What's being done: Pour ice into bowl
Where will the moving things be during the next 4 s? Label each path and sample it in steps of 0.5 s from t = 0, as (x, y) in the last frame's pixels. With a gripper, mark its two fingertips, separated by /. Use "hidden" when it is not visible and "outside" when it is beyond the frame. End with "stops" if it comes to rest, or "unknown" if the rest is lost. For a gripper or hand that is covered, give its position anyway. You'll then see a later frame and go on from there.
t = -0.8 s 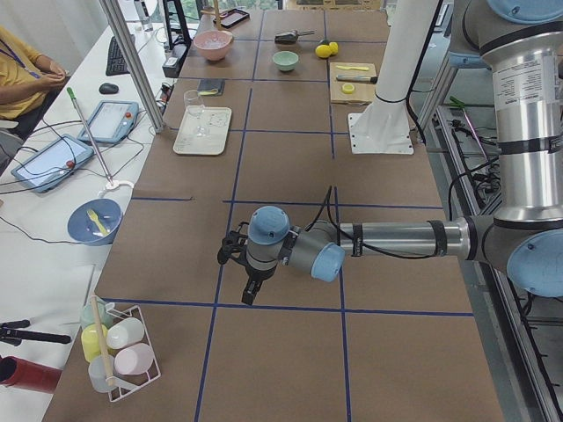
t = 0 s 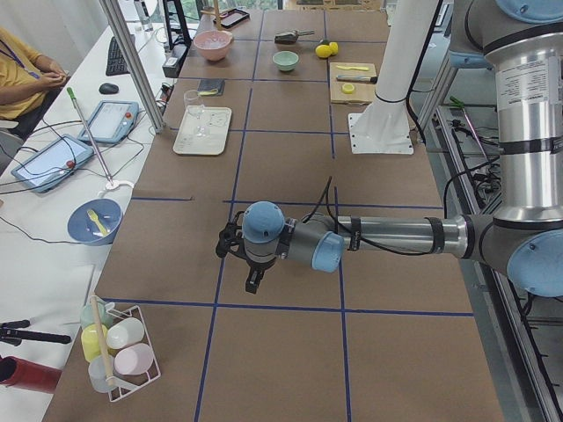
robot's left gripper: (255, 286)/(266, 257) (253, 296)/(265, 268) (263, 301)/(271, 272) (268, 302)/(275, 271) (260, 302)/(265, 270) (245, 298)/(253, 265) (237, 297)/(246, 264) (234, 297)/(243, 265) (223, 288)/(234, 257)
robot's right gripper: (275, 5)/outside (271, 3)/outside (273, 4)/outside (276, 14)/(275, 7) (277, 18)/(276, 11) (274, 17)/(272, 10) (273, 17)/(271, 11) stops

